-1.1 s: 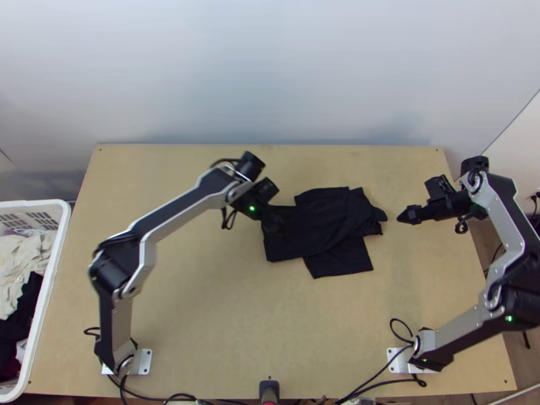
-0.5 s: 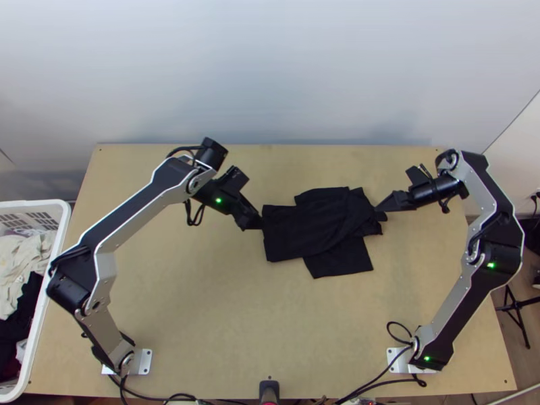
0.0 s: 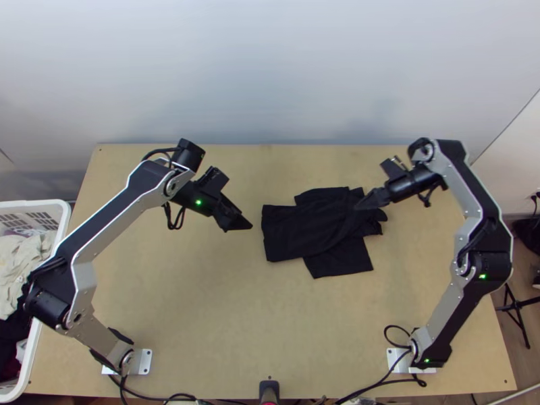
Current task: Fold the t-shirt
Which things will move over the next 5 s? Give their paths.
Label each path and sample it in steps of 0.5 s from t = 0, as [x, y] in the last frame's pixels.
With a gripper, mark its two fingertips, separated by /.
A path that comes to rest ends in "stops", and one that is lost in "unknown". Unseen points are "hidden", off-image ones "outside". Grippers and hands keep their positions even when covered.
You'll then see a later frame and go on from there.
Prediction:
black t-shirt: [326, 230] [326, 230] [335, 217] [367, 198] [408, 190] [434, 196] [440, 203] stops
robot's left gripper: [242, 215]/[254, 230] [229, 214]/[241, 228] [219, 211]/[233, 224] [217, 208]/[231, 219] [218, 206]/[231, 216] [213, 207]/[226, 219] [206, 213]/[218, 225] [201, 211]/[213, 224] [158, 199]/[183, 217] [148, 226]/[175, 244] [129, 245]/[159, 258]
robot's right gripper: [351, 210]/[355, 209] [325, 222]/[326, 222] [326, 218]/[326, 218] [365, 196]/[365, 196] [415, 191]/[415, 191] [445, 205]/[445, 205] [453, 193]/[453, 193] [432, 151]/[459, 161] [429, 161]/[470, 158] [410, 224]/[451, 220] [391, 243]/[429, 236]

